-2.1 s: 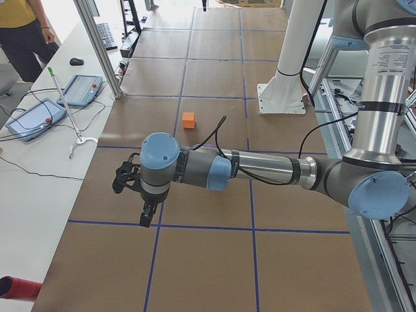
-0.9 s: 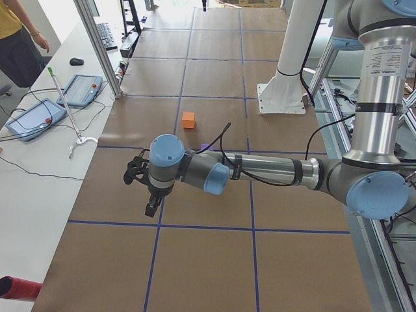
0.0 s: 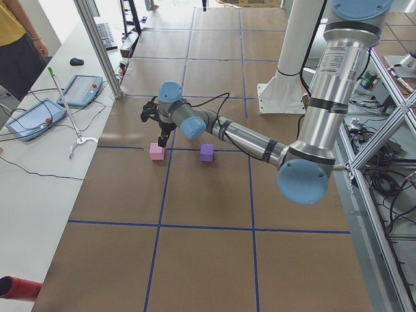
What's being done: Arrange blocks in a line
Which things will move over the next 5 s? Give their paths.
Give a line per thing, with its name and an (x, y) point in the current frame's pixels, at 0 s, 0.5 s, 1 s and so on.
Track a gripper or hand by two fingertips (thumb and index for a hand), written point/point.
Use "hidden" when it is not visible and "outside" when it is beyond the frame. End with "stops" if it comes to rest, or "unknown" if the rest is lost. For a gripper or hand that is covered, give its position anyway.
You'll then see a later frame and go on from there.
orange block: hidden hidden (188, 120) (188, 120) (188, 120) (186, 115) (183, 108) (179, 130) (177, 142) (176, 147) (178, 149)
human hand on the right: (40, 54)/(44, 57) (31, 51)/(33, 55) (22, 48)/(23, 54) (29, 37)/(31, 43) (41, 24)/(45, 29) (43, 25)/(48, 28) (40, 31)/(47, 33) (23, 45)/(29, 49) (20, 49)/(25, 54) (27, 45)/(33, 49) (34, 46)/(39, 50)
robot's left gripper: (166, 135)/(173, 120) (185, 114)/(188, 102) (187, 116)/(189, 105) (187, 121)/(188, 110) (187, 125)/(188, 114) (189, 127)/(191, 117) (184, 115)/(185, 107) (177, 136)/(180, 129) (178, 150)/(181, 142) (177, 155)/(180, 147) (177, 158)/(179, 149)

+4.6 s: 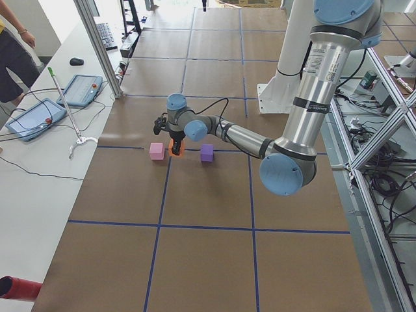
human hand on the right: (28, 44)/(34, 48) (35, 46)/(40, 51) (42, 49)/(47, 53) (45, 50)/(50, 55) (30, 49)/(34, 51) (25, 48)/(26, 52) (20, 47)/(17, 53) (23, 50)/(22, 55) (30, 54)/(31, 58) (34, 57)/(38, 60) (27, 55)/(31, 58)
robot's left gripper: (177, 155)/(180, 147) (177, 158)/(179, 150) (180, 158)/(181, 149) (183, 157)/(184, 149) (183, 158)/(185, 150) (184, 159)/(185, 151) (183, 160)/(185, 149) (183, 160)/(186, 146) (181, 151)/(184, 136) (171, 142)/(174, 126) (157, 159)/(163, 142)

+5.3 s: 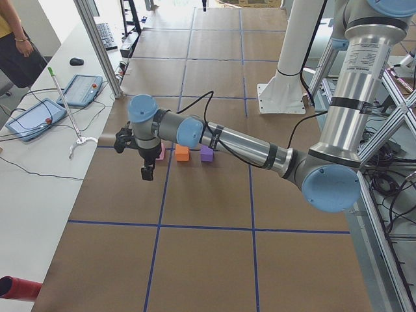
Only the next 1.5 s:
human hand on the right: (23, 53)/(27, 57) (17, 46)/(22, 51) stops
robot's left gripper: (149, 185)/(155, 165) (143, 217)/(152, 193) (147, 223)/(156, 198) (149, 230)/(158, 206)

